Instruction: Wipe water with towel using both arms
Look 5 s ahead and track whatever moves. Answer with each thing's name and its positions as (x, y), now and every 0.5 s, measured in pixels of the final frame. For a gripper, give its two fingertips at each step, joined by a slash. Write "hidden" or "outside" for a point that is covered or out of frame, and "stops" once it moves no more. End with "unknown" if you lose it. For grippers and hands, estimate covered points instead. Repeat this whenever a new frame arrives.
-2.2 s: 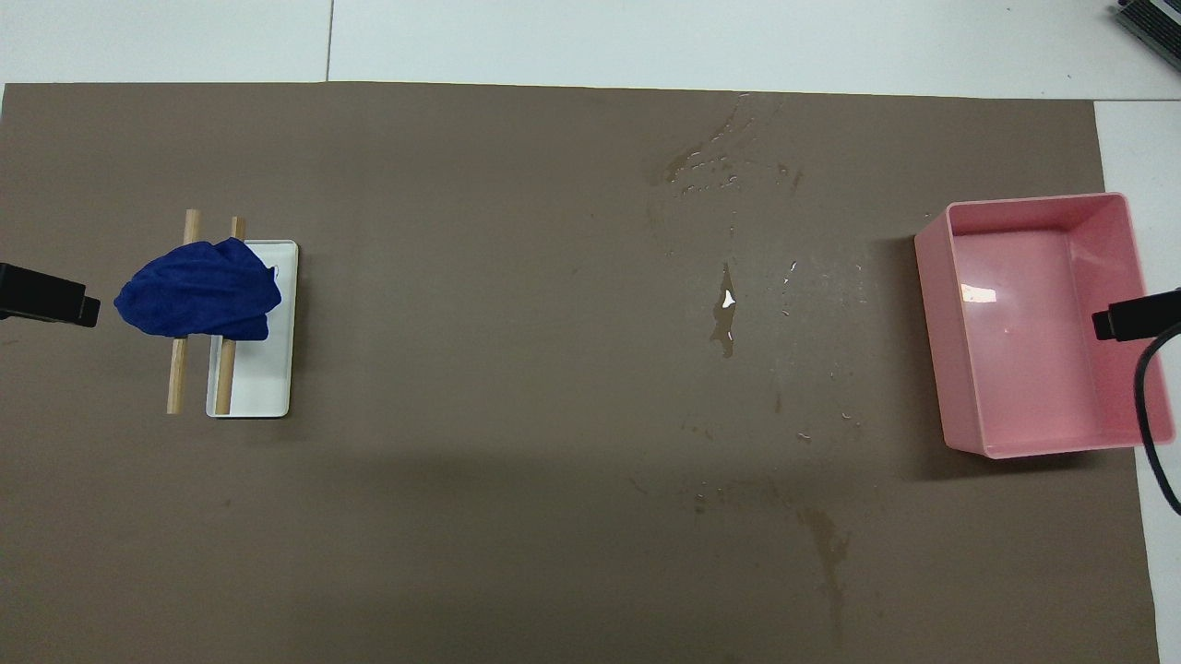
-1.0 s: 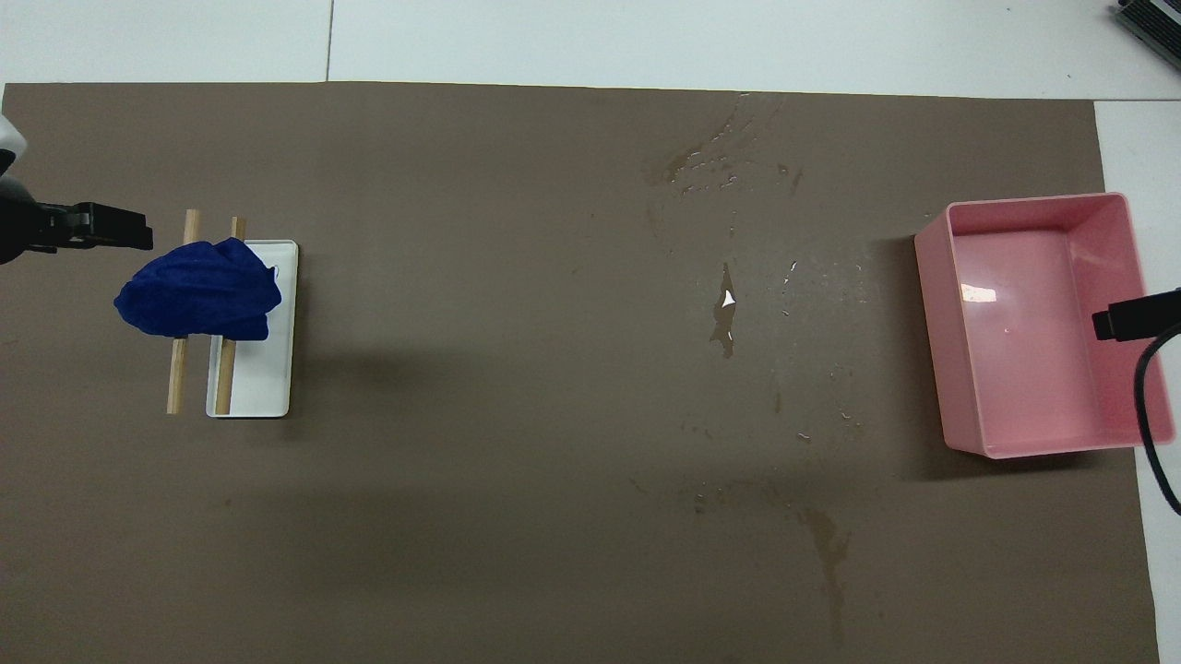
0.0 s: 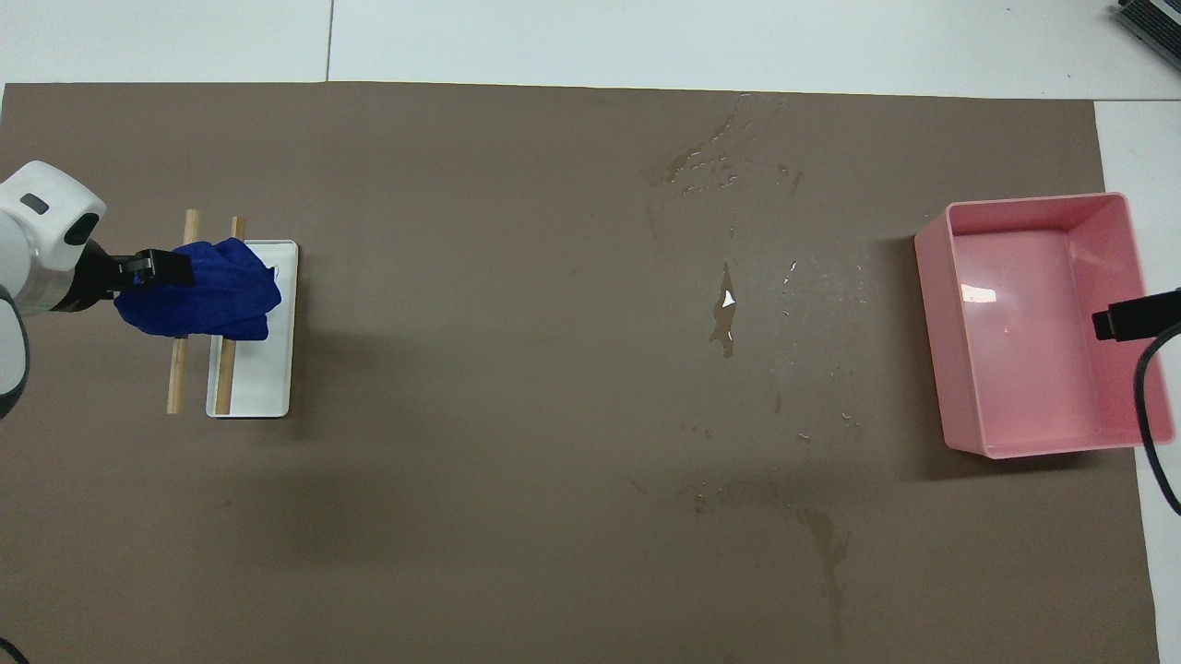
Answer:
blue towel: (199, 290) (200, 290) (202, 290) (240, 269) (345, 248) (419, 265) (543, 307) (585, 321) (596, 315) (639, 331) (655, 335)
robot's left gripper: (182, 274)/(105, 287) (184, 276)/(111, 289) (165, 278)/(145, 283) (189, 249)/(183, 258) (301, 208)/(299, 221) (420, 241)/(417, 255) (540, 278)/(537, 291) (553, 283)/(551, 297) (565, 276)/(563, 290) (621, 297)/(619, 311) (637, 282)/(636, 296)
robot's right gripper: outside/(1105, 326) outside/(1105, 326) outside/(1105, 326) outside/(1105, 326) outside/(1105, 326) outside/(1105, 326) outside/(1098, 330) (1047, 299)/(957, 311) (818, 338)/(772, 269) (694, 346)/(687, 254) (650, 352)/(643, 280)

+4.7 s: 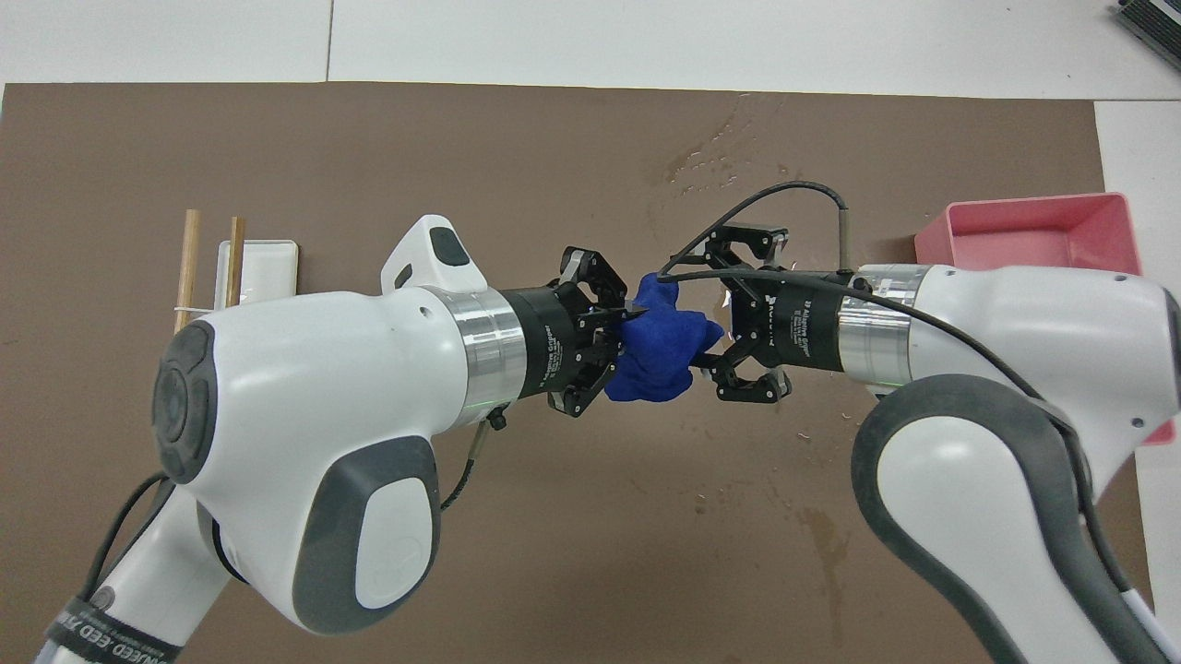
blue towel: (659, 341) (654, 331) (648, 337) (725, 357) (743, 337) (747, 329) stops
robot's left gripper: (638, 308)/(636, 322) (635, 288)/(635, 302) (637, 283)/(635, 318) (529, 204)/(492, 287) (392, 221)/(316, 259) (267, 274)/(169, 267) (183, 303)/(81, 290) (139, 321)/(35, 305) stops
robot's right gripper: (683, 354)/(676, 264) (641, 341)/(635, 294) (639, 328)/(636, 313) (721, 348)/(712, 341) (738, 337)/(728, 340) (746, 309)/(737, 315) (746, 309)/(737, 315) (746, 305)/(738, 311) (746, 309)/(737, 315) stops

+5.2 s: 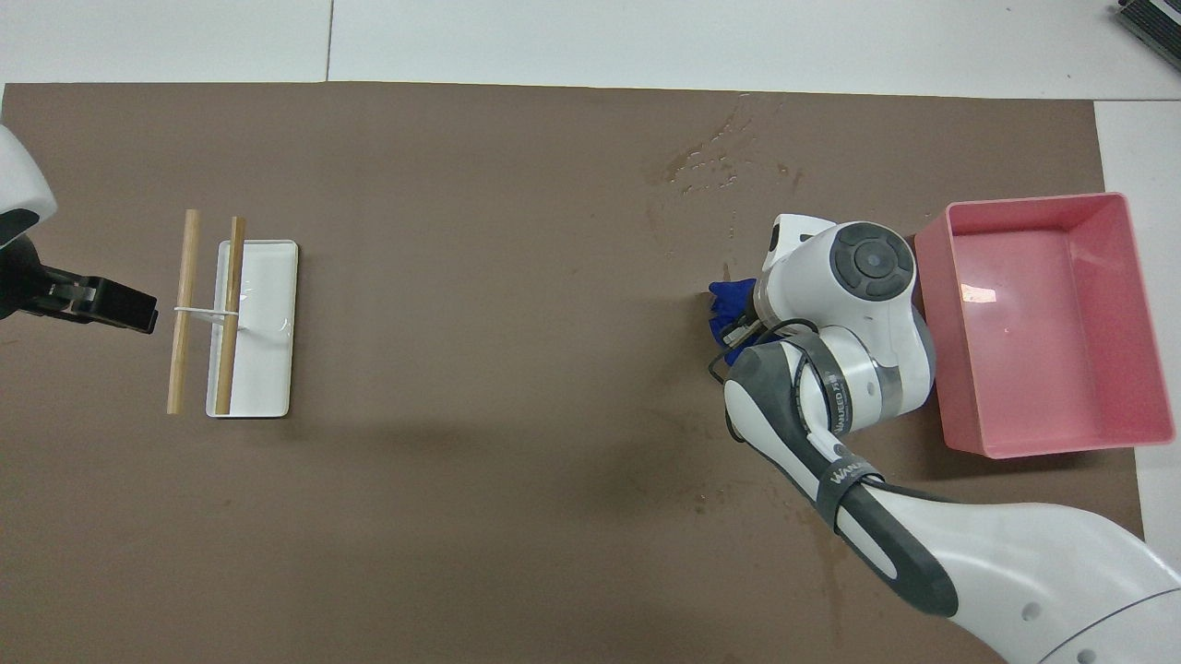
blue towel: (751, 323) (718, 272) (816, 247) (827, 253) (743, 312) (711, 316) (763, 284) (689, 330) (693, 339) (765, 312) (956, 260)
robot's left gripper: (142, 319)/(39, 303) (198, 322)/(101, 304) (185, 321)/(89, 306) stops
robot's right gripper: (747, 316)/(738, 322) (719, 274)/(709, 281) (834, 248)/(824, 257) (834, 252)/(825, 260) (737, 294)/(727, 300) (707, 294)/(697, 299) (765, 261)/(756, 268) (676, 318)/(666, 320) (675, 335)/(665, 335) (804, 285)/(797, 293) (976, 241)/(969, 255)

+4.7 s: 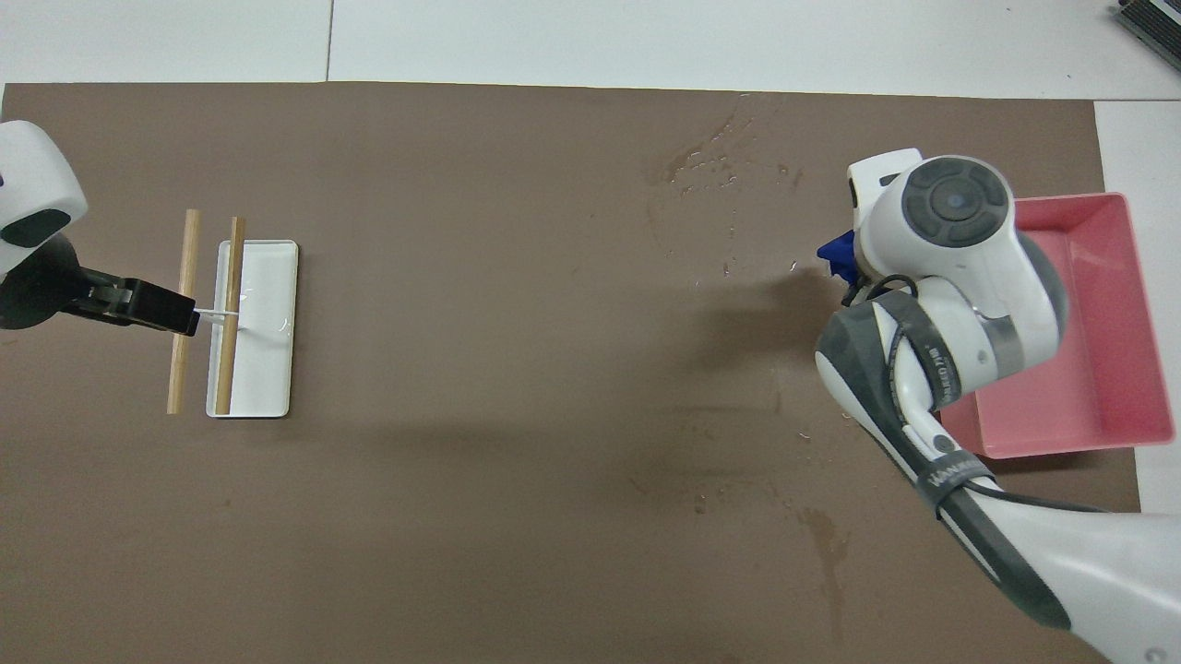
blue towel: (860, 267) (1044, 254) (1057, 306) (1049, 345) (1045, 361) (1044, 370) (1052, 380) stops
robot's right gripper: (872, 263)/(865, 274) (1081, 252)/(1074, 266) (1071, 312)/(1064, 322) (1055, 341)/(1047, 350) (1051, 359)/(1043, 368) (1064, 346)/(1028, 379) (1091, 352)/(1044, 393) (1173, 368)/(1107, 417) outside/(1167, 456) outside/(1157, 399) outside/(1071, 399)

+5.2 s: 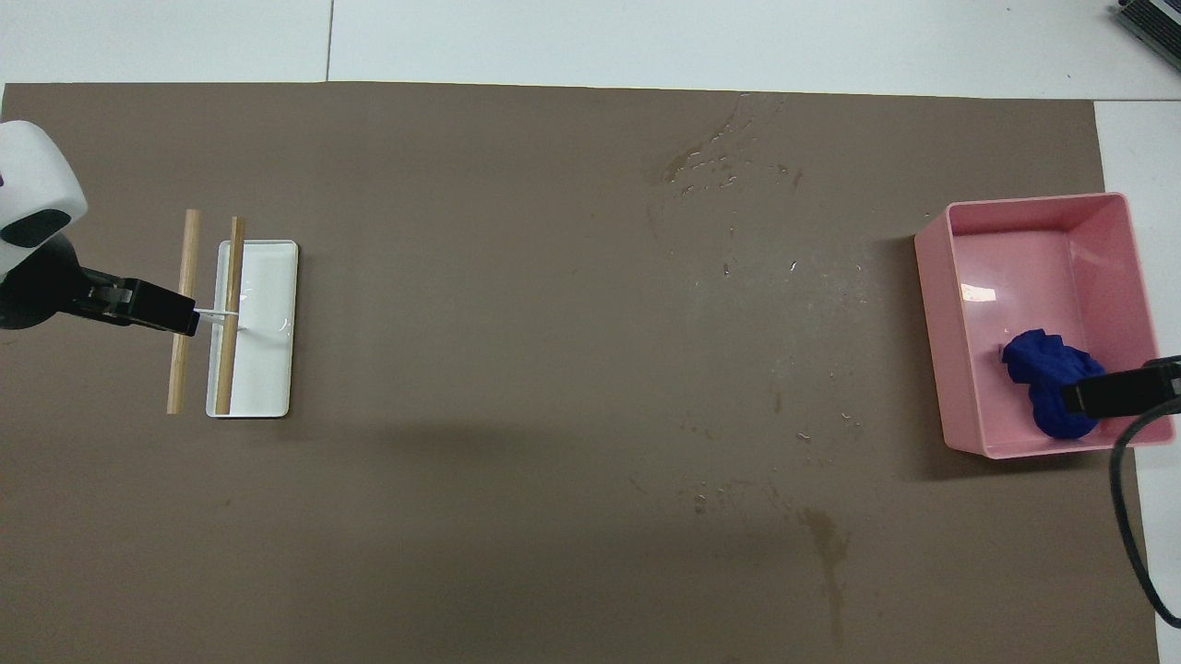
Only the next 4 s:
robot's right gripper: (1176, 383)/(1067, 399) outside/(1105, 338) outside/(1102, 339) (1155, 318)/(1053, 334) (1179, 327)/(1079, 345) (1169, 339)/(1071, 357) (1169, 342)/(1071, 360) (1168, 342)/(1070, 361) outside/(1087, 340)

